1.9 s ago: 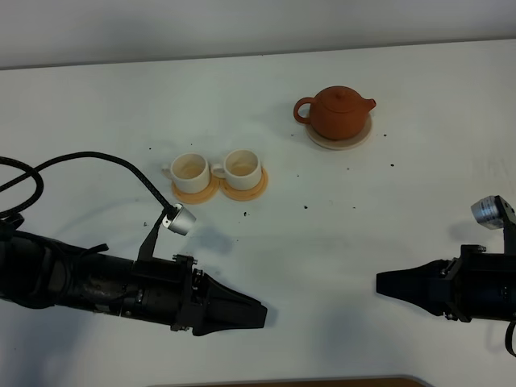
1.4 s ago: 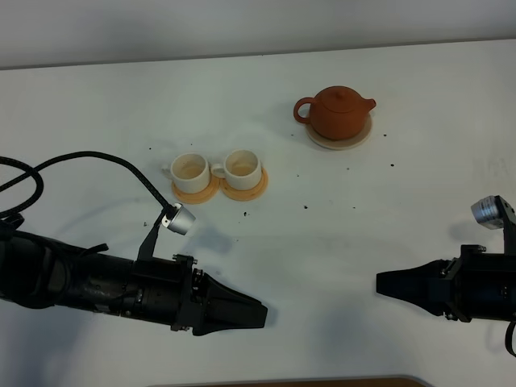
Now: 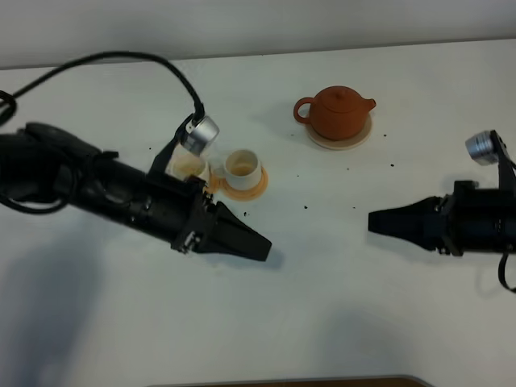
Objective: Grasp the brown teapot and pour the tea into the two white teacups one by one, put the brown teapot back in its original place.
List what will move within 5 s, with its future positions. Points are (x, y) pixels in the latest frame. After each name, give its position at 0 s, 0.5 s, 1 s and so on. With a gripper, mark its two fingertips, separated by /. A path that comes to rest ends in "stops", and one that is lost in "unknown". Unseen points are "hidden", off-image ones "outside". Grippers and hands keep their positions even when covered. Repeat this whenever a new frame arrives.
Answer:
left gripper: (266, 256)/(269, 246) (185, 242)/(189, 232) (66, 279)/(70, 268) (16, 352)/(19, 340) outside outside outside outside outside outside outside
right gripper: (369, 227)/(369, 216) (375, 181)/(373, 171) (369, 150)/(367, 140) (360, 151)/(357, 141) (359, 154)/(356, 143) (356, 158)/(354, 148) (356, 156)/(354, 146) (346, 130)/(344, 120) (319, 98)/(322, 91) (290, 76)/(299, 72) (276, 84)/(285, 80)

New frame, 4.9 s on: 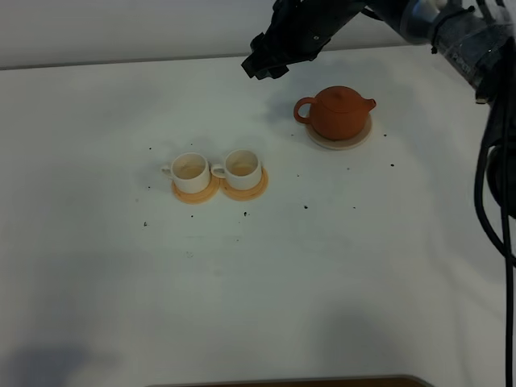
brown teapot: (337, 113) (337, 113) (336, 114) (334, 117) (334, 120) (333, 120) (332, 120) (331, 119) (332, 122) (334, 124) (336, 125)
round beige saucer: (339, 126) (339, 126) (338, 126) (335, 128) (333, 130) (332, 130) (331, 129) (329, 129) (329, 131) stops
right gripper: (275, 77)/(284, 73) (279, 105)/(288, 101) (282, 120)/(291, 116) (282, 131)/(290, 127) (280, 140)/(288, 135) (280, 144)/(288, 139) (281, 145)/(289, 141) (282, 147)/(290, 142) (291, 156)/(299, 151) (301, 166)/(308, 161) (307, 174)/(314, 168)

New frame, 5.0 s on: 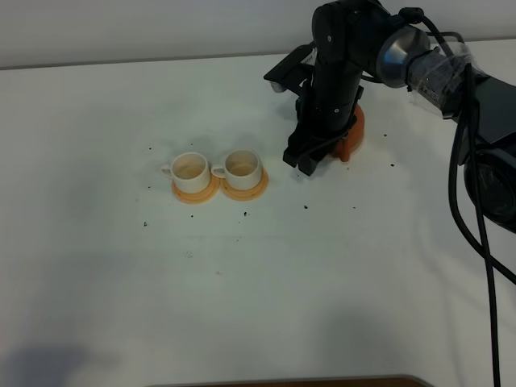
brown teapot: (336, 125) (336, 126) (336, 126) (336, 126) (336, 126) (336, 126) (336, 126) (337, 126) (338, 126) (337, 124) (338, 115)
right gripper: (307, 174)/(314, 168) (323, 187)/(331, 181) (315, 152)/(324, 145) (337, 137)/(365, 119) (337, 142)/(367, 126) (347, 139)/(374, 124) (351, 145)/(377, 131) (356, 149)/(372, 139) (360, 150)/(367, 143) (359, 145)/(367, 138) (359, 131)/(367, 125)

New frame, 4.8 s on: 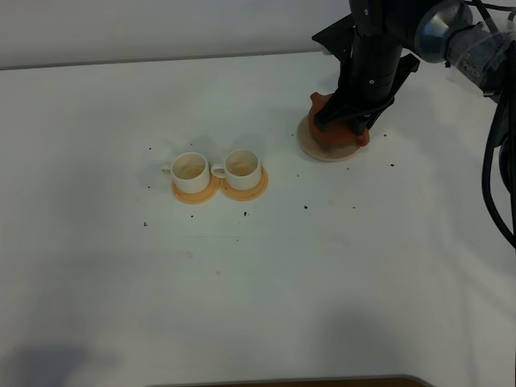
brown teapot: (338, 121) (333, 105) (298, 104) (247, 127) (227, 144) (227, 146) (223, 153) (226, 150) (223, 152) hidden hidden
right gripper: (359, 135)/(366, 130) (356, 122)/(363, 116) (327, 120)/(333, 113) (280, 140)/(285, 133) (261, 152)/(265, 144) (261, 149)/(264, 141) (259, 148)/(261, 140) (262, 143)/(264, 135) (260, 140)/(261, 132) (260, 137)/(260, 128) (261, 134)/(260, 126)

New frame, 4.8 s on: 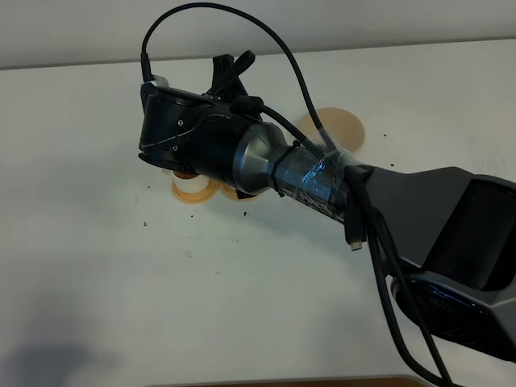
brown teapot: hidden (225, 143) (225, 143) (225, 141) (224, 140) (223, 140) (223, 139) (222, 140) hidden (234, 131) (270, 152)
right gripper: (261, 135)/(260, 127) (262, 132)/(260, 124) (263, 129)/(260, 121) (262, 125)/(260, 117) (262, 123)/(259, 115) (261, 122)/(258, 114) (260, 120)/(257, 112) (260, 124)/(257, 116) (257, 136)/(258, 128) (264, 139)/(266, 131) (304, 158)/(307, 150)

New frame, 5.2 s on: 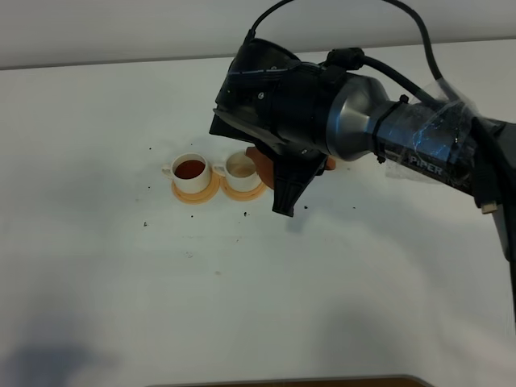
brown teapot: (286, 161) (285, 156) hidden hidden hidden hidden hidden hidden (278, 145) (278, 142) (278, 140)
right gripper: (321, 167)/(324, 159) (321, 152)/(322, 144) (320, 150)/(321, 142) (319, 148)/(319, 140) (316, 145)/(316, 136) (315, 141)/(314, 133) (315, 137)/(312, 129) (313, 133)/(311, 125) (312, 127)/(308, 119) (311, 120)/(307, 112) (310, 116)/(306, 109)

